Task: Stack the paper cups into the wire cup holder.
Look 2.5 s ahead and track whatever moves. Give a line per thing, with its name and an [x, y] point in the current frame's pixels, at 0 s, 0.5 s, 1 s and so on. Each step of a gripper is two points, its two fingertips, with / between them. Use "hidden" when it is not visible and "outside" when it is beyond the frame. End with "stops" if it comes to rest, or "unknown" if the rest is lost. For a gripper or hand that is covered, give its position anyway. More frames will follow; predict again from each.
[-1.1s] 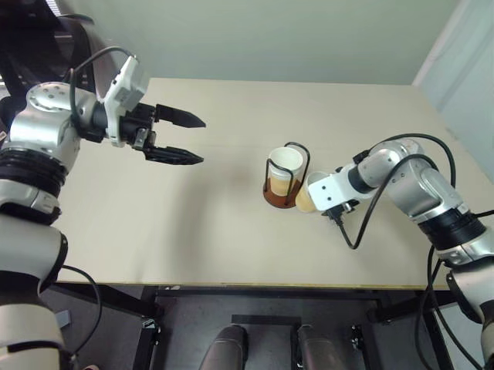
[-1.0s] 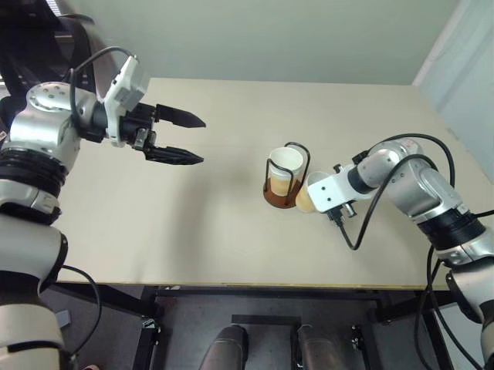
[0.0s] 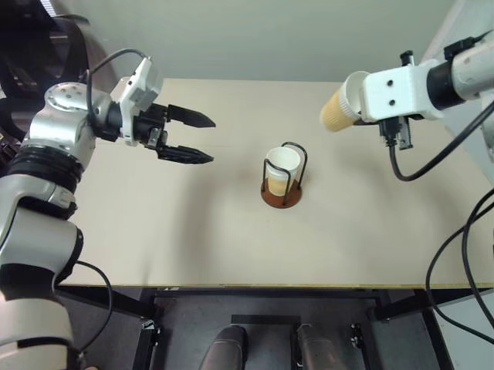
tan and white paper cup: [347, 101] [296, 117] [295, 133] [293, 145] [291, 155] [289, 165]
left gripper: [216, 126]/[214, 159] [215, 125]/[213, 159] [212, 126]/[210, 160] [212, 123]/[211, 156] [213, 120]/[212, 153] [213, 117]/[213, 149]
right gripper: [347, 94]/[349, 123] [297, 108]/[303, 136] [296, 124]/[303, 151] [293, 117]/[297, 150] [289, 104]/[290, 143] [286, 91]/[283, 136]

